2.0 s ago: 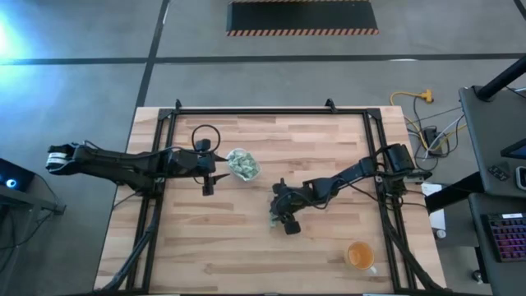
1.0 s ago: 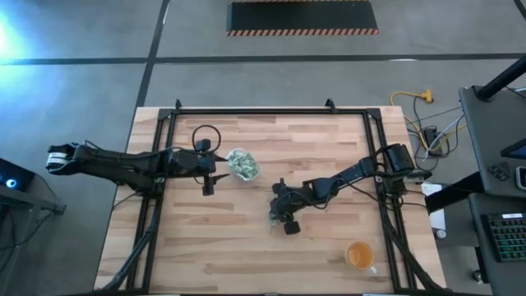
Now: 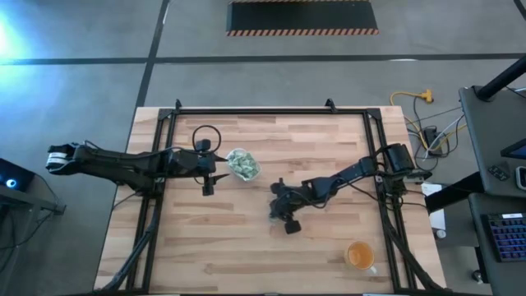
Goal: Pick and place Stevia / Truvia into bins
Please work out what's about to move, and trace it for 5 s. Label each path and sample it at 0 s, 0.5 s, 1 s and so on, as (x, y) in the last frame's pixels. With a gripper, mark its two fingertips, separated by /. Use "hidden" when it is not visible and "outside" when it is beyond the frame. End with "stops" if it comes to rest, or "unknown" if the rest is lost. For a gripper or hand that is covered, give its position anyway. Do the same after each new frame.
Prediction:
green sweetener packet: (273, 218) hidden (245, 155) (243, 158) (244, 157) (244, 154) (243, 158) stops
robot's right gripper: (271, 215)/(270, 215) (253, 191)/(253, 191) (246, 155)/(246, 155) (244, 156)/(244, 156) (245, 159)/(245, 155) (246, 153)/(247, 148) (245, 159)/(245, 159) (245, 161)/(245, 161) (245, 162)/(245, 162) (245, 157)/(245, 157) (245, 169)/(245, 169)

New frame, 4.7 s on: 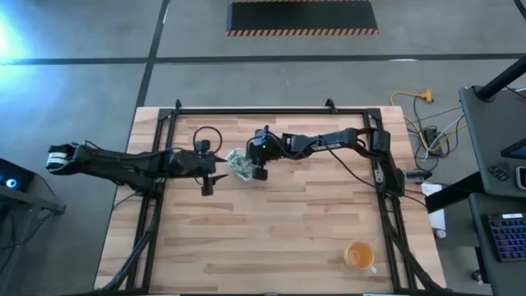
robot's left gripper: (227, 161)/(228, 173) (226, 162)/(227, 173) (220, 154)/(221, 166) (206, 146)/(208, 159) (189, 143)/(192, 156) (197, 148)/(199, 160) (201, 156)/(203, 168) (207, 161)/(208, 173) (210, 174)/(209, 186) stops
robot's right gripper: (246, 158)/(246, 158) (246, 180)/(246, 180) (254, 184)/(254, 184) (277, 178)/(277, 178) (302, 168)/(302, 168) (309, 163)/(309, 163) (309, 163)/(309, 163) (309, 165)/(309, 165) (309, 169)/(309, 169) (319, 167)/(319, 167) (333, 170)/(333, 170)

